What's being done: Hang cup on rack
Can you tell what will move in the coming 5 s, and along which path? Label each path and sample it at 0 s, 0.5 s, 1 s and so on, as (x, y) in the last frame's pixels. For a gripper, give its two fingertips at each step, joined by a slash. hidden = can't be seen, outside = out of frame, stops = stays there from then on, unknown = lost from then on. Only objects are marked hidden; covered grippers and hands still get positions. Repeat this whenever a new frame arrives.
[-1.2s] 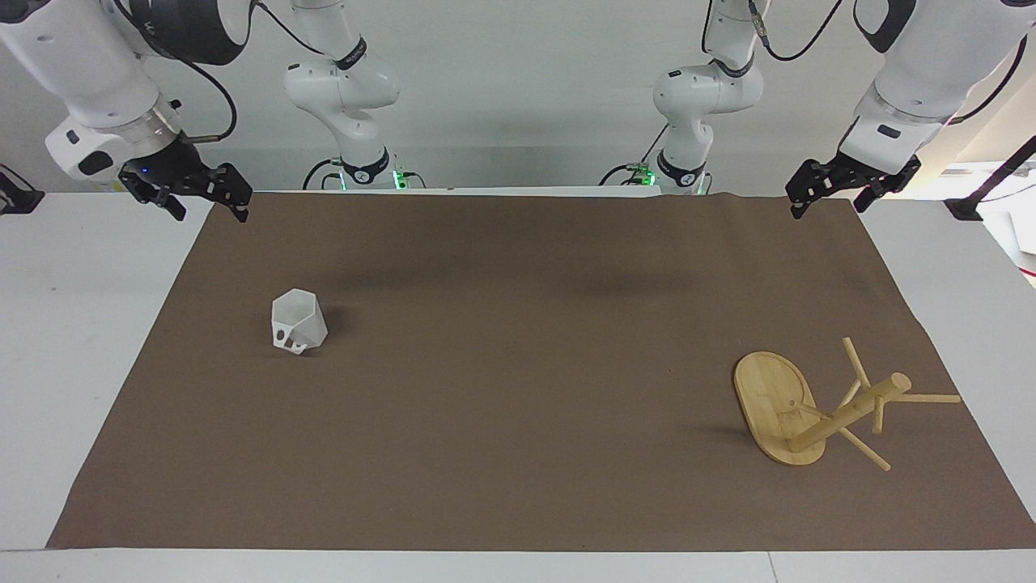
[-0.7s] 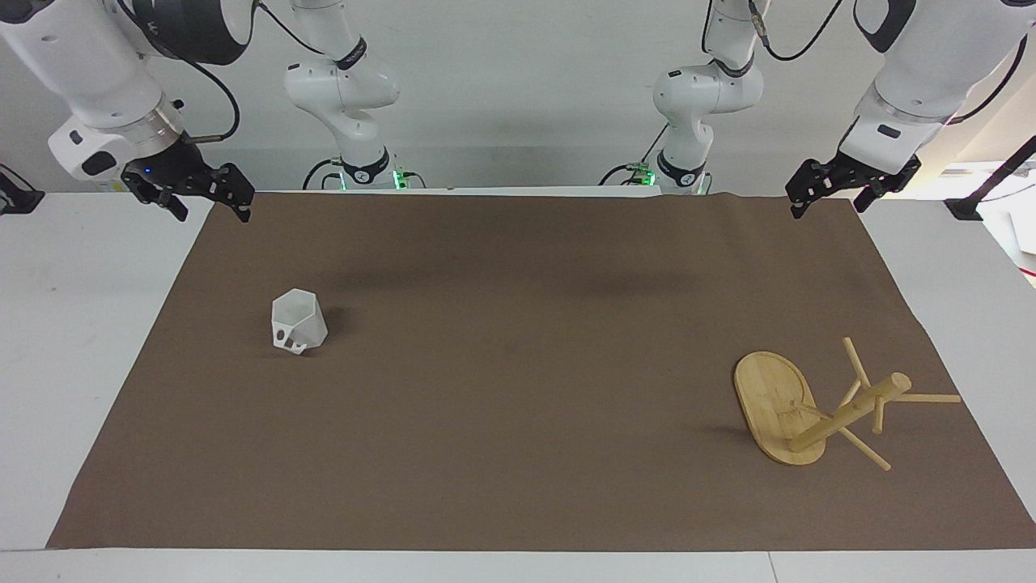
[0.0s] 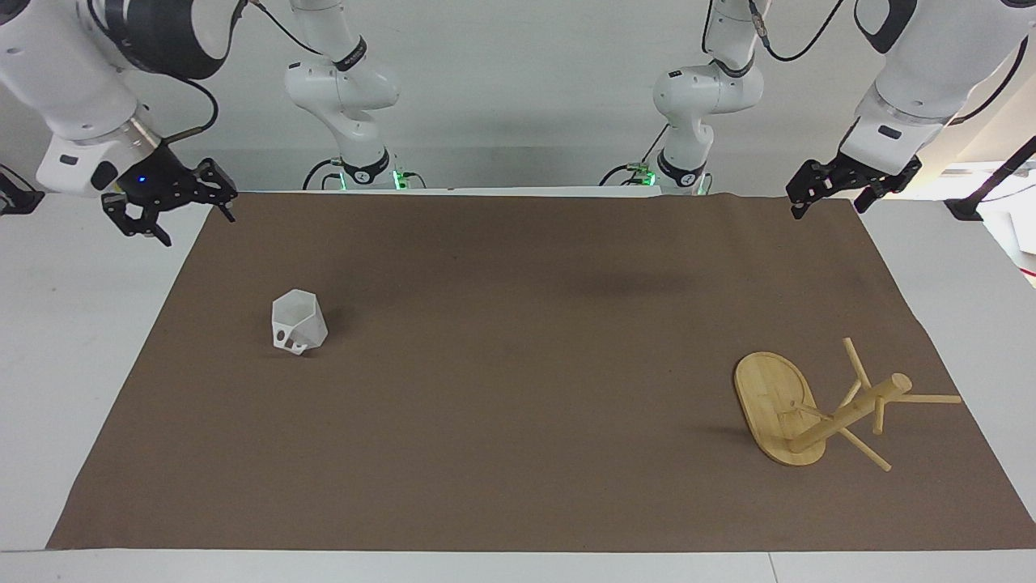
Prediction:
white faceted cup: (298, 321) (298, 321) (298, 321) (298, 321) (299, 320) (301, 318) (304, 319) (314, 317) (364, 319) (477, 319) (540, 318)
robot's left gripper: (800, 213)/(859, 206) (800, 213)/(859, 206) (800, 213)/(859, 206) (800, 213)/(859, 206) (800, 213)/(859, 206) (799, 213)/(858, 206) (797, 213)/(855, 206) (794, 209)/(853, 203) (751, 243)/(803, 232) (622, 290)/(665, 274) (553, 315)/(594, 299)
robot's right gripper: (169, 242)/(227, 219) (174, 312)/(204, 267) (233, 337)/(247, 294) (275, 336)/(284, 296) (291, 338)/(297, 299) (300, 338)/(307, 300) (318, 341)/(323, 303) (325, 339)/(329, 308) (379, 338)/(379, 303) (500, 349)/(502, 311) (553, 341)/(556, 303)

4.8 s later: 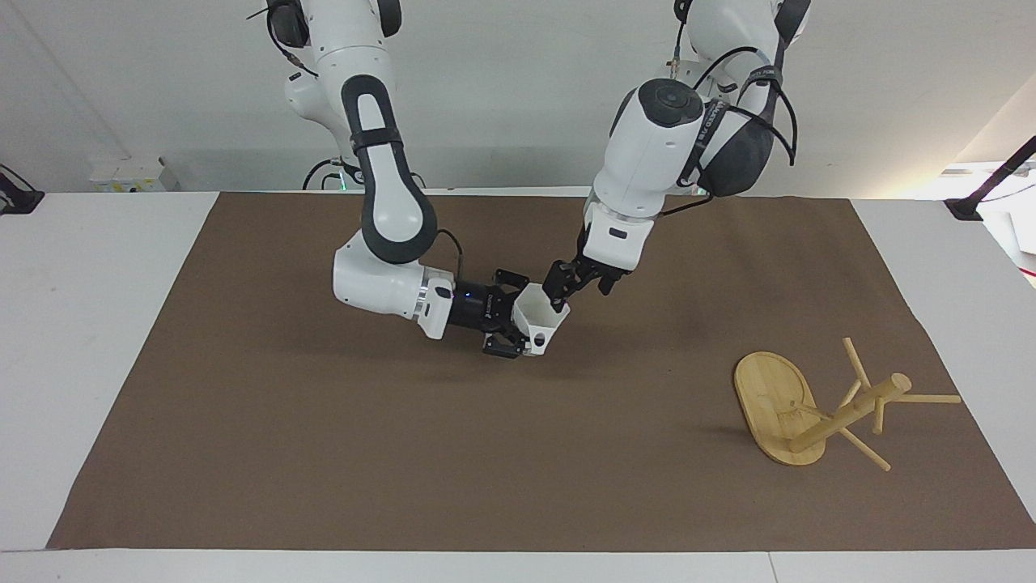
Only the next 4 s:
white faceted cup: (539, 317) (541, 319) (541, 321) (563, 343) (659, 368) (731, 385) (769, 395) (786, 407) (796, 421)
robot's left gripper: (561, 310)/(603, 293) (563, 316)/(580, 308) (563, 314)/(564, 313) (582, 328)/(583, 328) (681, 354)/(682, 354) (744, 364)/(745, 364) (779, 374)/(779, 373) (792, 379)/(793, 368) (805, 320)/(826, 294)
robot's right gripper: (546, 342)/(549, 305) (548, 344)/(552, 306) (546, 345)/(551, 308) (527, 347)/(535, 300) (385, 342)/(394, 296) (257, 323)/(284, 279) (193, 267)/(243, 237) (213, 229)/(272, 221) (192, 209)/(251, 208)

